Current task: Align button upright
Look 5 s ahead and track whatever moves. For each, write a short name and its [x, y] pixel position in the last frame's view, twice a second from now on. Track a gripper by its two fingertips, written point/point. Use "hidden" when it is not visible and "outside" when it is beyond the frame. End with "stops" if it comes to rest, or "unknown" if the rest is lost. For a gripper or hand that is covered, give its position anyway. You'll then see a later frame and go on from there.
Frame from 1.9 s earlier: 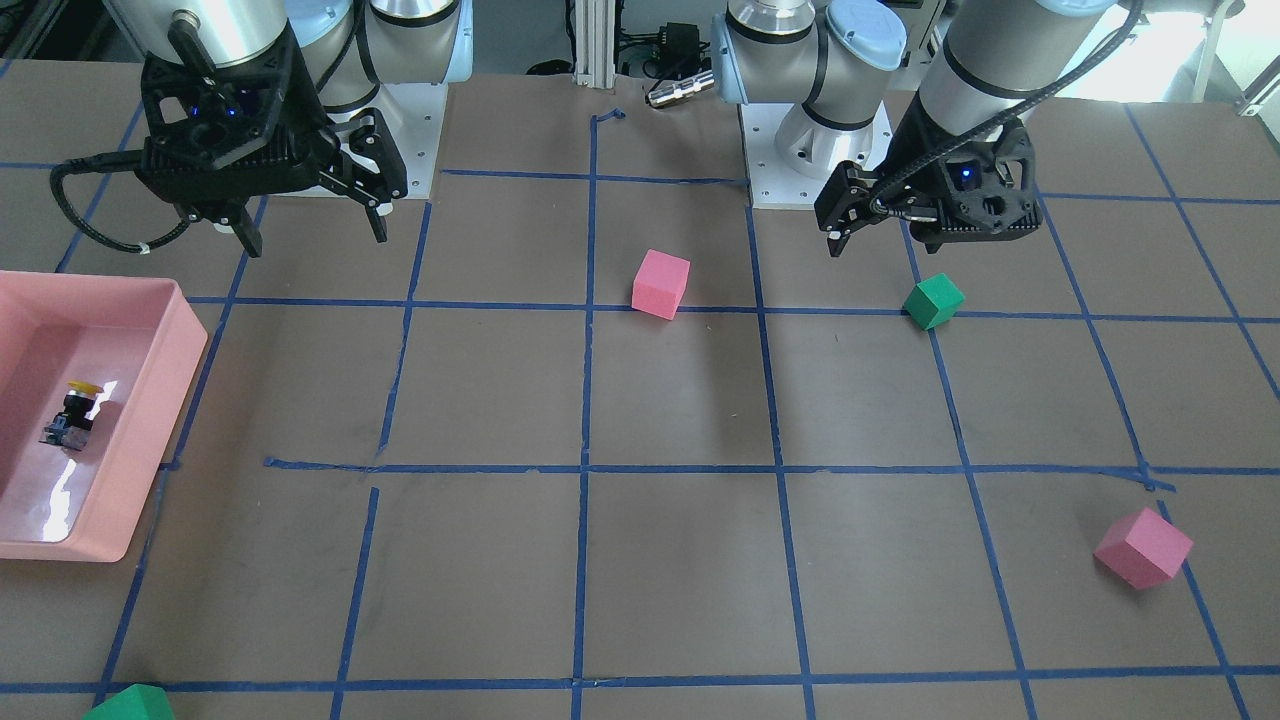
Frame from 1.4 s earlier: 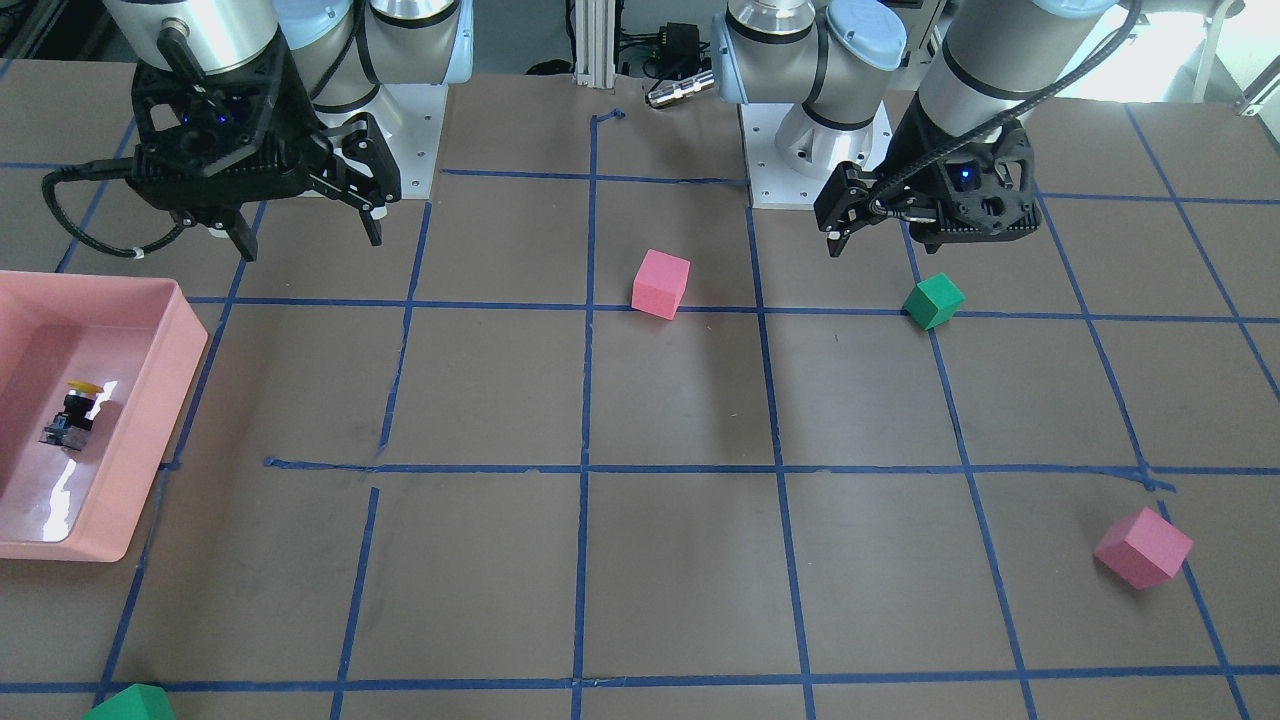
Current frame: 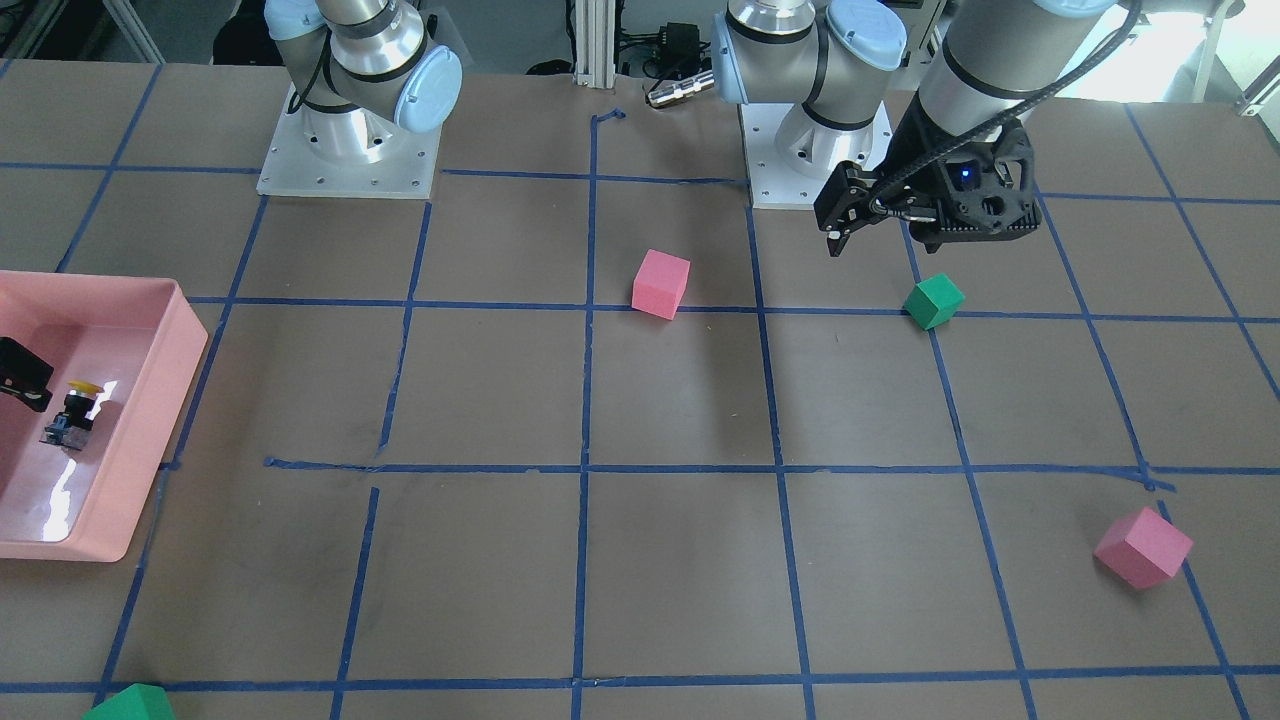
robot's right gripper: [42, 404]/outside [50, 415]/outside [58, 424]/outside [76, 435]/outside [93, 432]/[15, 427] [102, 429]/[25, 424] [108, 427]/[33, 422] [106, 441]/[30, 435] [108, 441]/[32, 436] [97, 440]/[59, 438] [84, 434]/[57, 433]

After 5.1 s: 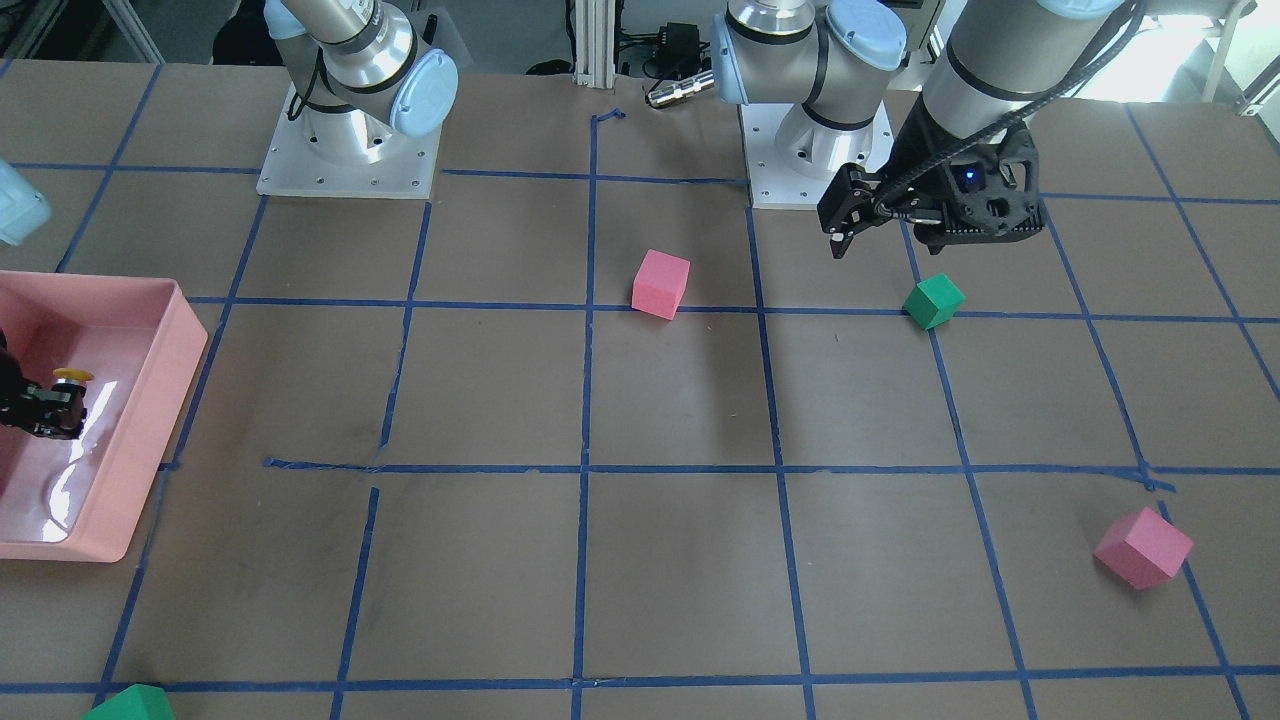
yellow-capped black push button: [62, 402] [55, 396] [147, 396] [358, 404] hidden hidden hidden hidden hidden hidden [604, 438]
robot's left gripper: [930, 249]/[842, 254] [931, 250]/[844, 254] [930, 254]/[843, 259] [934, 259]/[845, 261] [934, 258]/[845, 260] [927, 249]/[838, 250] [903, 222]/[818, 223] [871, 214]/[790, 213] [839, 231]/[760, 227] [827, 228]/[750, 223] [801, 247]/[726, 238]
robot's right gripper: [75, 431]/[47, 430] [1, 412]/outside [142, 438]/[107, 437] [417, 443]/[385, 442] [586, 437]/[558, 439] [610, 458]/[583, 461] [620, 459]/[595, 462] [616, 456]/[592, 459] [622, 450]/[582, 454] [635, 438]/[565, 447] [570, 415]/[486, 424]

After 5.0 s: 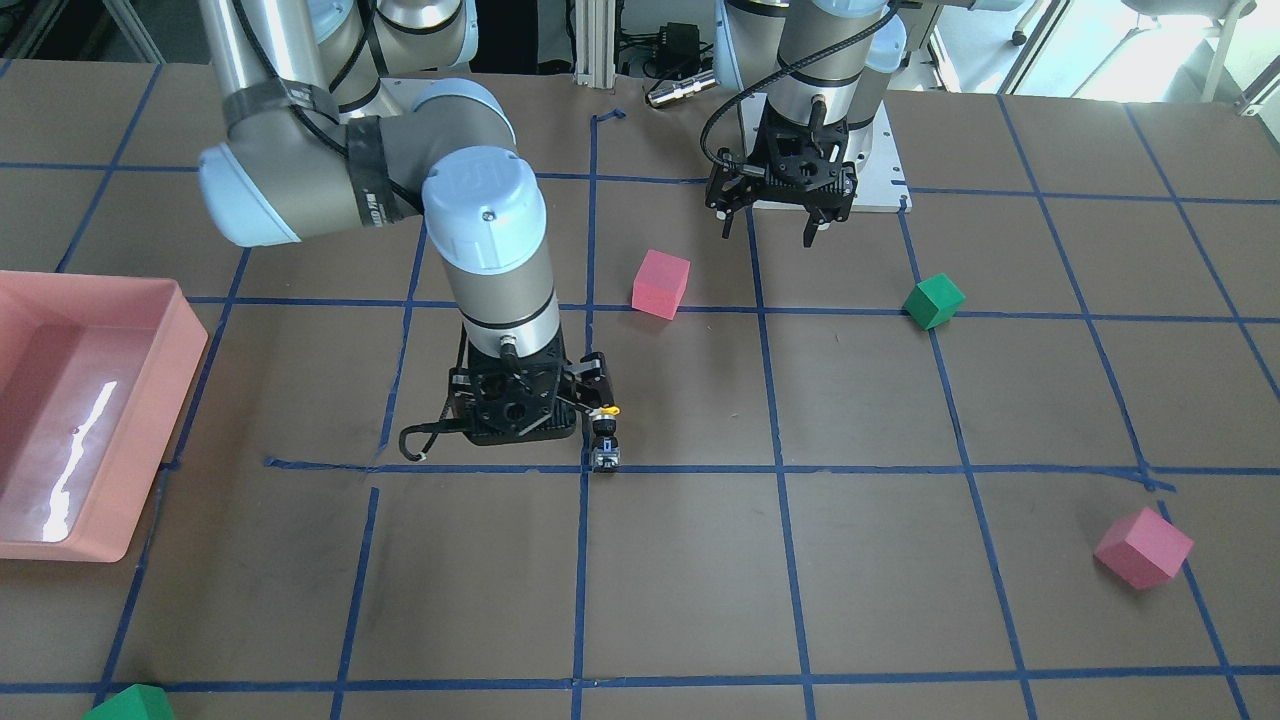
yellow-capped black push button: [604, 438] [604, 438] [604, 438] [604, 438] [604, 438] [604, 438] [604, 438] [605, 432] [608, 418] [610, 403] [613, 395]
robot's left gripper: [804, 245]/[729, 237] [753, 281]/[682, 268] [712, 307]/[644, 294] [682, 327]/[614, 318] [675, 359]/[606, 356] [652, 389]/[583, 390] [648, 422]/[579, 426] [640, 427]/[576, 429] [609, 410]/[580, 411] [615, 384]/[585, 386] [609, 363]/[579, 369]
robot's right gripper: [581, 419]/[499, 428] [422, 317]/[321, 326] [374, 261]/[266, 272] [365, 262]/[255, 271] stops

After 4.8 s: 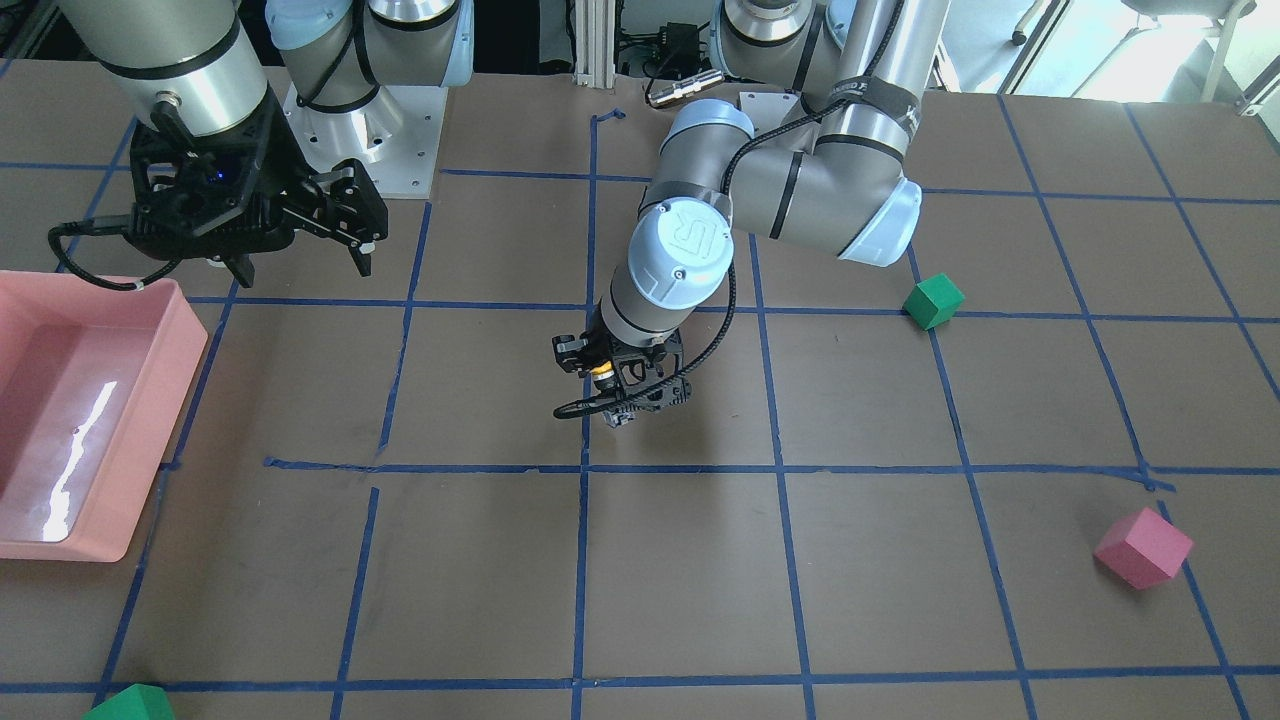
robot's left gripper: [614, 367]/[584, 372] [607, 361]/[579, 369] [610, 360]/[584, 372] [582, 352]/[563, 373] [587, 359]/[573, 383] [598, 379]/[587, 404] [604, 384]/[593, 409] [607, 381]/[594, 409] [625, 374]/[604, 426] [696, 397]/[669, 455] [874, 406]/[815, 434]

